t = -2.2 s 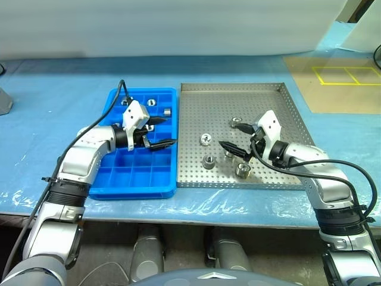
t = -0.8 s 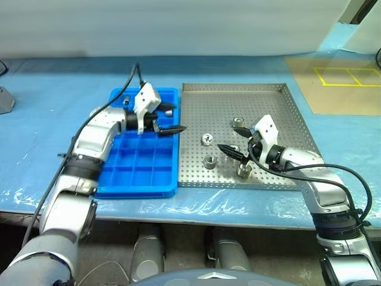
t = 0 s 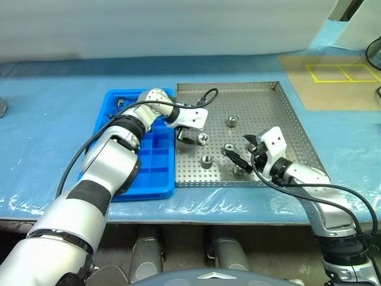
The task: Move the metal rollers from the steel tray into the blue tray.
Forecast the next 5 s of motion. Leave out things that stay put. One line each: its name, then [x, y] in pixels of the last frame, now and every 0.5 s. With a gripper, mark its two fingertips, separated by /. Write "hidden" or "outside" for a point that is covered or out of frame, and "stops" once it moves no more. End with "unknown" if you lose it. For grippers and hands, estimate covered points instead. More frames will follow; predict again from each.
metal roller: [203, 139] [194, 139] [193, 139] [192, 139] [192, 140] [185, 133] [151, 129] [122, 140] [117, 147] stops
metal roller: [207, 161] [199, 160] [198, 160] [199, 160] [199, 161] [197, 161] [209, 163] [224, 166] stops
metal roller: [229, 150] [221, 147] [219, 147] [220, 147] [220, 147] [218, 147] [231, 151] hidden hidden hidden hidden
metal roller: [239, 170] [232, 167] [230, 166] [231, 166] [232, 167] [230, 166] [243, 171] hidden hidden [255, 178] [256, 178]
metal roller: [254, 147] [246, 143] [244, 143] [245, 143] [245, 142] [242, 142] hidden [283, 159] hidden hidden [280, 156]
metal roller: [233, 122] [223, 120] [221, 120] [221, 120] [222, 119] [219, 119] hidden [261, 130] [259, 129] stops
left gripper: [199, 129]/[197, 144] [195, 135]/[190, 150] [194, 135]/[189, 150] [195, 136]/[190, 149] [197, 136]/[193, 148] [190, 128]/[188, 141] [151, 123]/[158, 134] [119, 134]/[131, 142] [114, 141]/[126, 148] [117, 143]/[129, 149] [113, 141]/[126, 150]
right gripper: [243, 136]/[224, 150] [247, 141]/[228, 154] [250, 142]/[229, 154] [251, 140]/[230, 153] [248, 139]/[227, 152] [239, 136]/[220, 150] [203, 120]/[191, 140] [174, 120]/[167, 144] [171, 125]/[165, 149] [176, 126]/[169, 150] [177, 127]/[170, 150]

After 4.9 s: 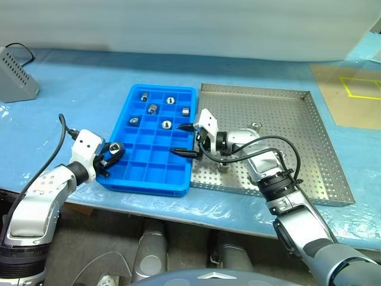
metal roller: [115, 148] [125, 151] [121, 153] hidden [102, 163] [103, 163] [102, 164] hidden hidden hidden hidden
metal roller: [224, 165] [225, 166] [219, 164] [207, 161] [205, 161] [205, 162] [205, 164] [201, 135] [177, 128] [156, 129] [139, 131]
metal roller: hidden hidden [242, 154] [230, 150] [226, 150] [227, 150] [227, 150] [228, 150] hidden hidden hidden
metal roller: [255, 178] [256, 179] [253, 175] [241, 171] [238, 168] [239, 168] [239, 168] [240, 169] [245, 172] [251, 175] [257, 178]
metal roller: [279, 156] [280, 157] hidden [255, 148] hidden hidden hidden hidden hidden hidden hidden
metal roller: [256, 127] [257, 128] [250, 126] [234, 122] [230, 122] [230, 122] [231, 122] [232, 122] [239, 123] [248, 125] [256, 127]
left gripper: [113, 143]/[124, 150] [116, 134]/[133, 147] [158, 120]/[168, 138] [205, 144]/[204, 164] [209, 150]/[203, 170] [209, 155]/[203, 175] [208, 156]/[204, 171] [201, 128]/[202, 143] [175, 121]/[180, 134] [152, 123]/[160, 134] [132, 125]/[144, 135]
right gripper: [176, 127]/[170, 150] [179, 126]/[172, 149] [208, 118]/[196, 138] [232, 135]/[218, 154] [231, 144]/[216, 162] [234, 143]/[217, 161] [234, 142]/[217, 159] [227, 123]/[212, 143] [210, 117]/[198, 139] [191, 120]/[184, 144] [176, 123]/[171, 148]

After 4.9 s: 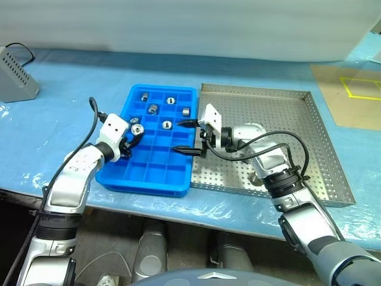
metal roller: hidden hidden [118, 154] hidden [103, 163] [99, 165] [100, 165] [99, 166] [96, 167] [94, 169] hidden
metal roller: [138, 130] [147, 139] hidden hidden [127, 147] [124, 148] [124, 147] [123, 148] [120, 149] [118, 150] [127, 146]
metal roller: hidden hidden [242, 155] [226, 150] [228, 150] [225, 148] [225, 148] [224, 148] [221, 144] [210, 129] [158, 127]
metal roller: [257, 178] [257, 178] [254, 175] [238, 168] [240, 169] [237, 167] [238, 167] [237, 167] [234, 166] [233, 166] [241, 169]
metal roller: hidden hidden hidden hidden [254, 146] [251, 144] [252, 145] [251, 144] [248, 142] [246, 143] hidden
metal roller: [256, 127] [256, 127] hidden [229, 120] [232, 122] [227, 120] [228, 120] [227, 120] [224, 120] [223, 119] [233, 122]
left gripper: [132, 125]/[143, 135] [135, 123]/[152, 138] [162, 107]/[177, 125] [202, 113]/[210, 135] [220, 120]/[227, 141] [218, 134]/[223, 155] [222, 138]/[227, 156] [224, 140]/[229, 154] [221, 138]/[226, 151] [210, 125]/[214, 136] [157, 123]/[166, 133]
right gripper: [176, 123]/[171, 148] [179, 123]/[173, 147] [213, 117]/[200, 137] [237, 122]/[219, 139] [247, 123]/[227, 139] [252, 131]/[232, 146] [252, 132]/[232, 147] [252, 133]/[231, 148] [251, 134]/[230, 150] [246, 131]/[226, 147] [209, 114]/[196, 136]

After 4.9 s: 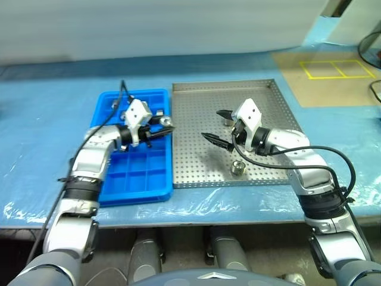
metal roller: hidden [118, 154] [121, 153] [120, 154] hidden hidden hidden hidden [110, 161] [116, 157] [123, 153]
metal roller: [124, 147] [142, 140] [144, 140] [143, 141] hidden hidden hidden hidden hidden [139, 142] [145, 140]
metal roller: [166, 122] [126, 148] [123, 162] [131, 175] [128, 178] [124, 181] [127, 181] [128, 180] [123, 182] [129, 179] [135, 176]
metal roller: [238, 167] [252, 175] [253, 176] [252, 176] [248, 173] [244, 170] [249, 171] [251, 167] [242, 151] [192, 139] [163, 135]
metal roller: hidden hidden hidden hidden hidden [259, 148] [264, 151] [262, 151] hidden hidden [276, 157]
metal roller: [229, 121] [249, 125] [252, 126] [249, 126] [243, 125] [237, 123] [241, 125] [240, 126] [236, 125] [245, 126] [254, 127]
left gripper: [165, 118]/[174, 128] [124, 144]/[136, 153] [118, 155]/[131, 167] [129, 153]/[141, 171] [161, 142]/[170, 162] [192, 131]/[199, 153] [192, 134]/[199, 155] [192, 135]/[199, 156] [162, 126]/[170, 147] [120, 123]/[133, 142] [112, 129]/[128, 148]
right gripper: [216, 112]/[201, 133] [181, 121]/[175, 145] [174, 126]/[170, 152] [180, 130]/[175, 156] [210, 142]/[203, 166] [240, 153]/[232, 176] [249, 155]/[239, 175] [246, 161]/[241, 173] [236, 145]/[233, 157] [186, 132]/[185, 147] [158, 128]/[157, 142]

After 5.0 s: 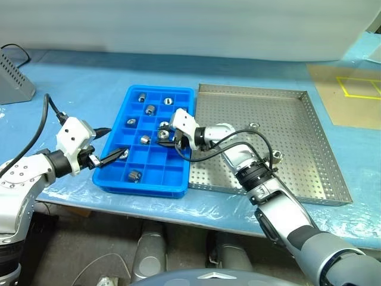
metal roller: [123, 153] [121, 154] hidden hidden hidden hidden hidden [108, 160] [117, 156] stops
metal roller: [135, 176] [133, 176] [133, 176] [133, 176] [123, 182] [121, 183] [122, 182] [122, 182] [129, 178] stops
metal roller: [163, 135] [157, 142] [157, 149] [157, 157] [146, 160] [144, 161] [145, 161] [145, 160] [152, 158] stops
metal roller: [276, 157] [274, 155] hidden hidden [259, 148] [258, 147] [259, 146] [222, 132] [189, 134] [175, 138] [174, 140]
metal roller: [254, 127] [252, 127] hidden hidden [233, 122] [234, 122] [235, 122] [235, 123] [245, 125] [250, 126] hidden
left gripper: [112, 129]/[128, 148] [113, 124]/[127, 142] [134, 124]/[147, 143] [155, 125]/[167, 144] [182, 122]/[191, 140] [183, 122]/[192, 140] [181, 120]/[190, 138] [165, 118]/[175, 136] [143, 123]/[155, 141] [136, 125]/[149, 143] [165, 120]/[176, 138]
right gripper: [158, 128]/[157, 142] [152, 135]/[150, 150] [175, 123]/[169, 139] [198, 111]/[188, 127] [251, 130]/[237, 140] [259, 138]/[247, 146] [257, 141]/[248, 147] [222, 126]/[212, 136] [187, 128]/[180, 140] [171, 127]/[165, 142] [199, 117]/[188, 130]

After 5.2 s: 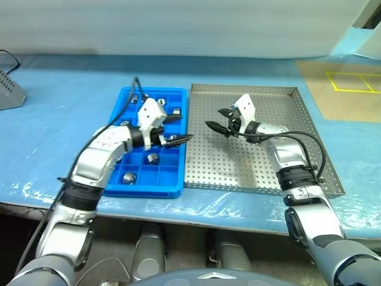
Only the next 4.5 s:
metal roller: [117, 157] hidden hidden hidden hidden [115, 157] [125, 153] [129, 151] hidden hidden
metal roller: hidden hidden hidden hidden hidden hidden [151, 138] [150, 138] [142, 141] [132, 144]
metal roller: [129, 178] hidden hidden [123, 183] [120, 184] [128, 179] [136, 175] [139, 174] [132, 177] [124, 181]
metal roller: [153, 159] [146, 160] [145, 161] [144, 161] [143, 161] [151, 160] [160, 157] [163, 156] [155, 158] [146, 160]
metal roller: [173, 140] hidden hidden hidden [163, 141] [172, 141] [181, 140] [184, 139] [176, 140] [167, 141]
metal roller: hidden [235, 122] [234, 122] [232, 122] [220, 122] [198, 135] [182, 159] [177, 174] [172, 174] [165, 176]
left gripper: [183, 116]/[193, 135] [205, 118]/[214, 137] [204, 117]/[214, 136] [198, 118]/[208, 136] [179, 114]/[190, 131] [157, 125]/[170, 143] [139, 133]/[154, 150] [136, 131]/[152, 147] [151, 112]/[165, 126] [166, 94]/[181, 108]
right gripper: [218, 111]/[205, 122] [236, 115]/[223, 121] [239, 120]/[228, 124] [236, 120]/[225, 124] [225, 119]/[213, 125] [200, 129]/[193, 141] [182, 152]/[180, 168] [173, 151]/[175, 171] [203, 121]/[195, 137] [242, 101]/[224, 112]

